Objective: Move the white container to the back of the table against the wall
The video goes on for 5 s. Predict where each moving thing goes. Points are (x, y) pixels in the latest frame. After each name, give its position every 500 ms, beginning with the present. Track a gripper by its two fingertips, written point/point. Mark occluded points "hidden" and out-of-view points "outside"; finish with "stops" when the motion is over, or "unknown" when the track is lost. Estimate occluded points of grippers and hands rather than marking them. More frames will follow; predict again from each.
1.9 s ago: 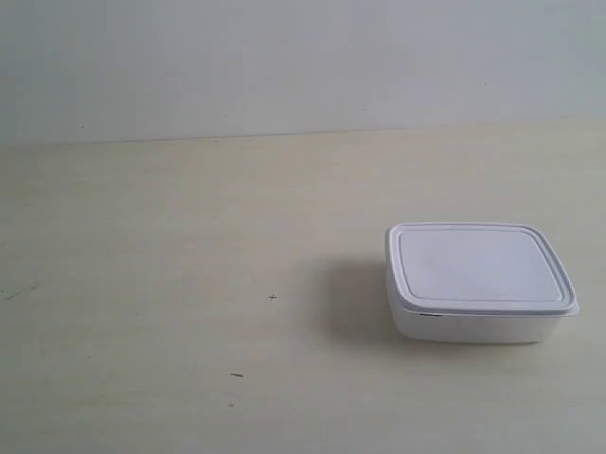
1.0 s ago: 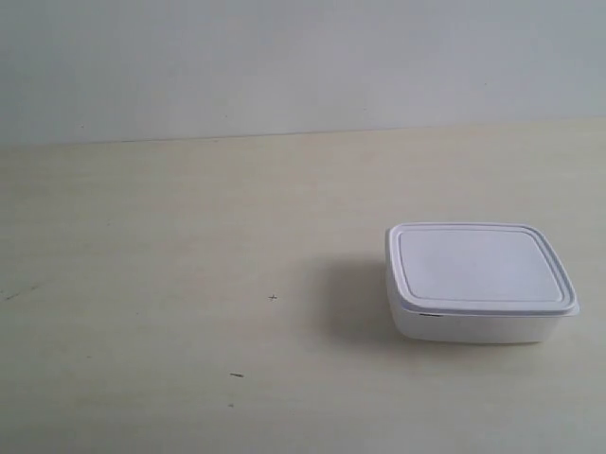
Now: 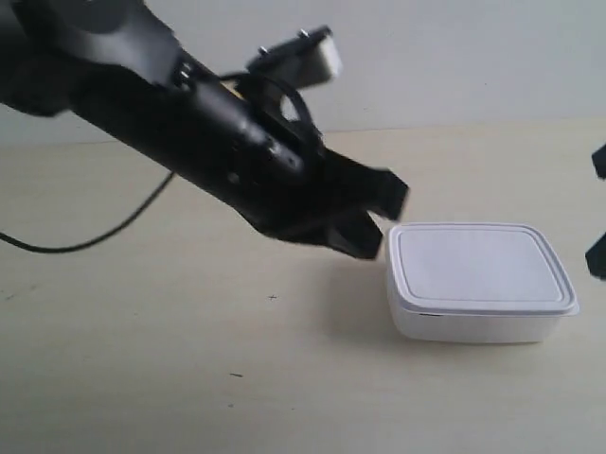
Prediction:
white lidded container: (481, 282) (481, 282) (481, 282) (477, 276) (467, 254) (455, 227) (444, 205) (429, 185) (421, 167) (414, 150) (412, 141)
left gripper: (404, 199)/(378, 246) (465, 261)/(426, 298) (525, 322)/(474, 350) (515, 326)/(466, 352) (487, 291)/(444, 317) (472, 244)/(435, 269) (464, 225)/(428, 247) (452, 206)/(416, 224) (433, 183)/(399, 202) (415, 163)/(383, 183) (405, 161)/(376, 179)
right gripper: (595, 163)/(588, 262) (572, 217)/(579, 307) (549, 272)/(570, 352) (534, 262)/(555, 338) (521, 233)/(535, 305) (509, 202)/(520, 270) (497, 172)/(501, 237) (461, 159)/(462, 217) (432, 139)/(435, 193) (407, 123)/(414, 172) (404, 116)/(415, 162)

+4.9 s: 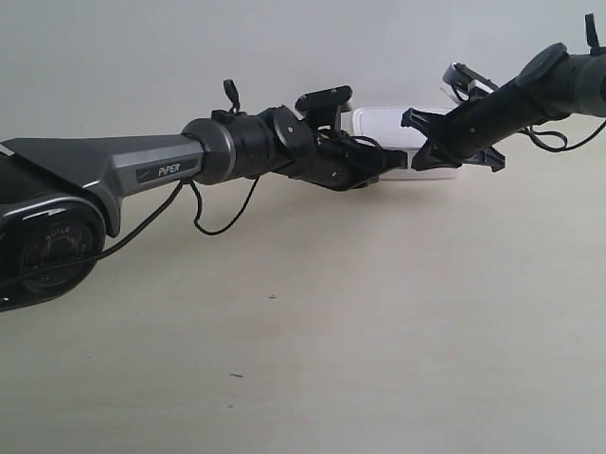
left gripper: (405, 161)/(376, 179) (406, 162)/(377, 181) (397, 163)/(369, 183) (392, 162)/(367, 183) (401, 149)/(380, 174) (308, 85)/(273, 107) outside outside outside outside outside
right gripper: (403, 118)/(414, 165) (404, 109)/(418, 149) (397, 111)/(415, 150) (394, 106)/(416, 146) (413, 69)/(437, 117) (508, 19)/(517, 58) outside outside outside outside outside

